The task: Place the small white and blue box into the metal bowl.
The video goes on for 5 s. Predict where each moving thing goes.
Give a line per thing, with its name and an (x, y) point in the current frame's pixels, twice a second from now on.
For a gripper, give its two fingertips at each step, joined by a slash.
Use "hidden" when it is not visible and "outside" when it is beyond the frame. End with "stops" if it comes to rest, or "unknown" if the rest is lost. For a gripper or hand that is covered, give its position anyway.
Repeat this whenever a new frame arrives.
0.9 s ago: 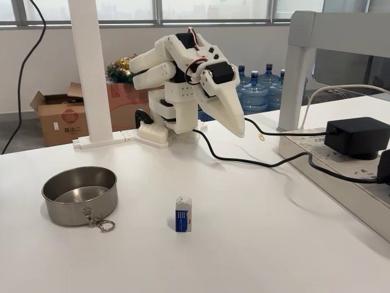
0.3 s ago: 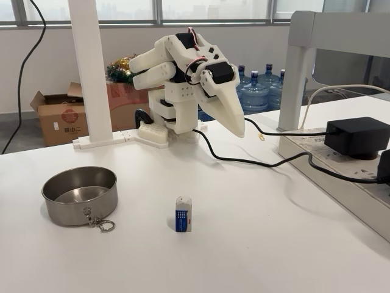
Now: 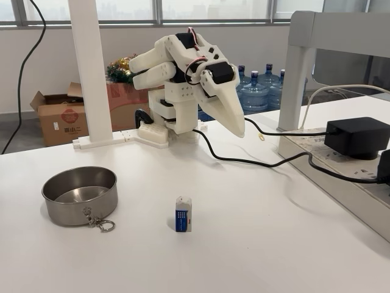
gripper: (239, 134)/(239, 134) (239, 134)/(239, 134) (239, 134)/(239, 134) (239, 134)/(239, 134) (220, 150)/(220, 150) (207, 145)/(207, 145) (195, 153)/(195, 153) (193, 162)/(163, 165) (195, 186)/(163, 189) (205, 199)/(163, 204) (208, 208)/(164, 213)

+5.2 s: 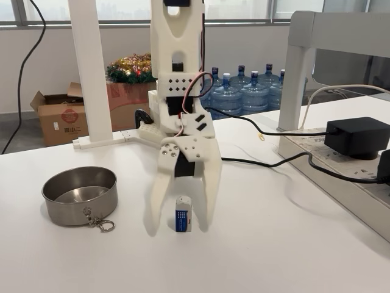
small white and blue box: (183, 214) (184, 214) (182, 204) (156, 177) (107, 147) (72, 140) (89, 190) stops
gripper: (208, 214)/(165, 219) (203, 216)/(177, 219) (194, 216)/(186, 216) (156, 155)/(149, 155) (79, 131)/(74, 130) (76, 132)/(67, 130) (126, 137)/(126, 137) (251, 114)/(251, 114) (237, 133)/(237, 132) (229, 137)/(229, 137) (229, 137)/(229, 137)

